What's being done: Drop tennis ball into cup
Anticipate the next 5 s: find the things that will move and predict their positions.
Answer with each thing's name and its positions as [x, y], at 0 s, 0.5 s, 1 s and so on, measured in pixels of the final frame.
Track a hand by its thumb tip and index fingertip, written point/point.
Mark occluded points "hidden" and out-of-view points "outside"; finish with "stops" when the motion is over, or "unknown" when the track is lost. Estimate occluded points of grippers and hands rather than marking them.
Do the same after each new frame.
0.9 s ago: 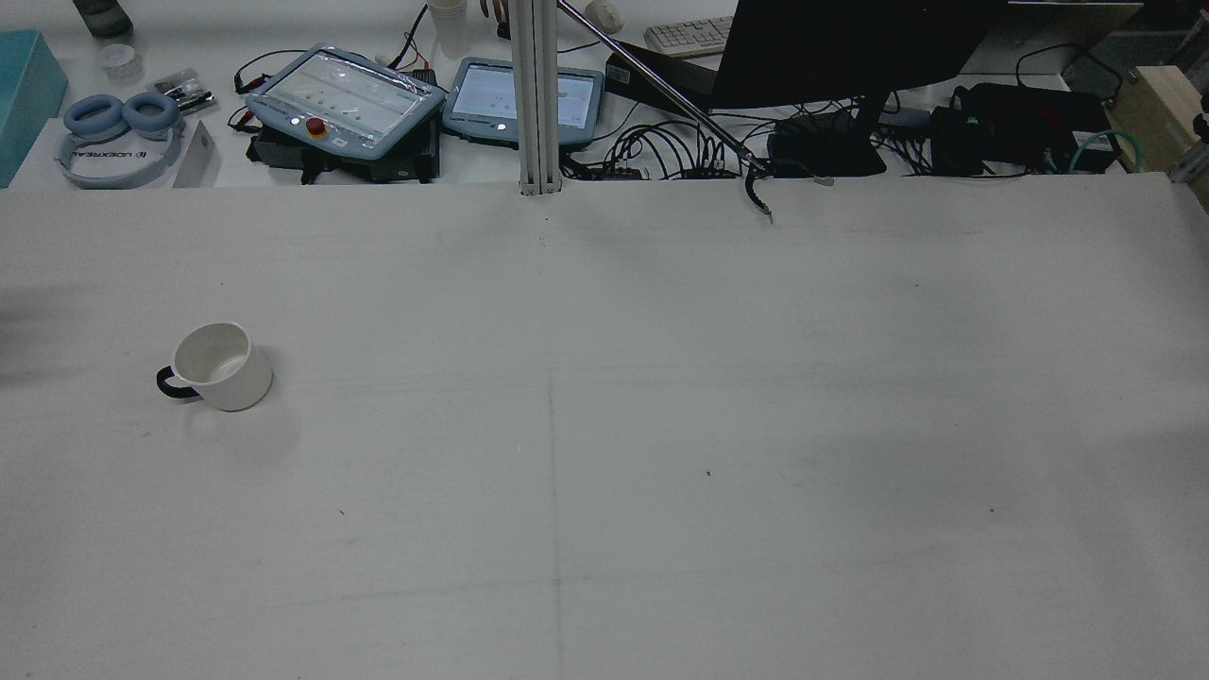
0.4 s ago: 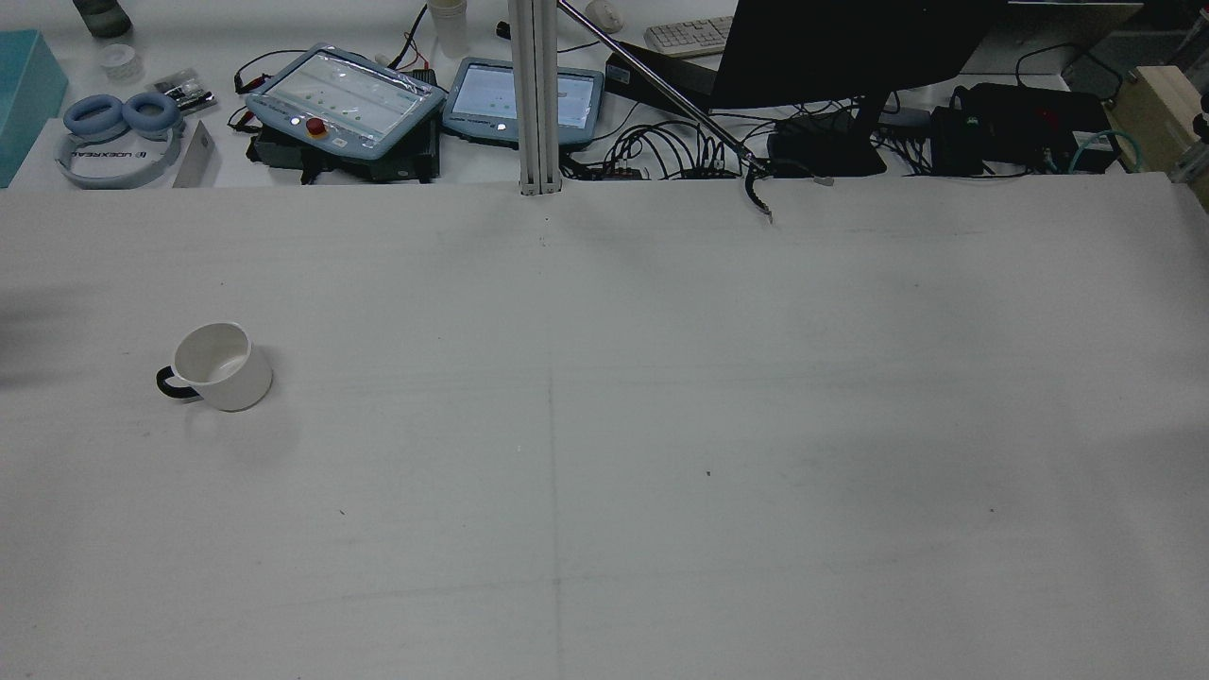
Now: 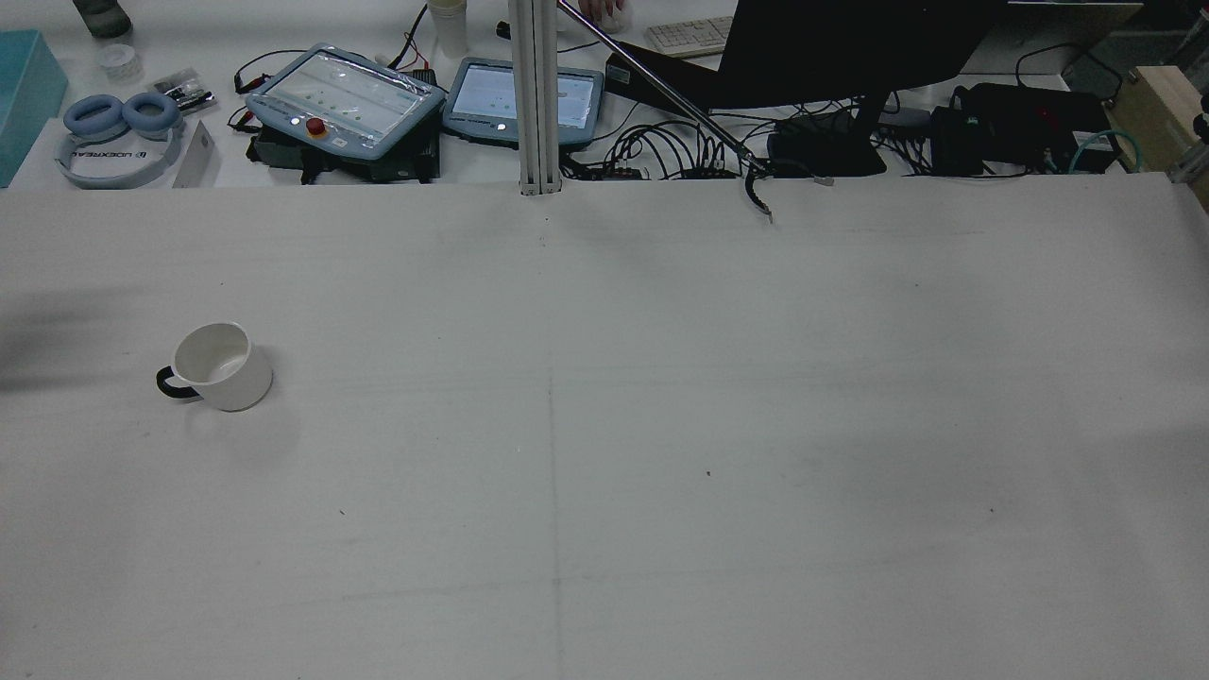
yellow tennis ball: hidden [15, 261] [105, 265] [124, 279] [150, 299] [172, 314] [184, 318] [185, 319] hidden [207, 390] [203, 389]
white mug with black handle: [221, 366] [221, 366] [221, 366] [221, 366] [221, 366] [221, 366] [221, 366] [209, 366] [197, 374] [206, 387] [206, 387]
black and white robot hand: outside [72, 304]/[64, 263] [161, 305]/[152, 265] [177, 321]/[170, 281] [201, 345]/[195, 302] [222, 363]/[216, 318] [228, 369]/[226, 322] [221, 368]/[238, 301] [200, 344]/[233, 252] [132, 298]/[165, 202] [29, 253]/[62, 160]

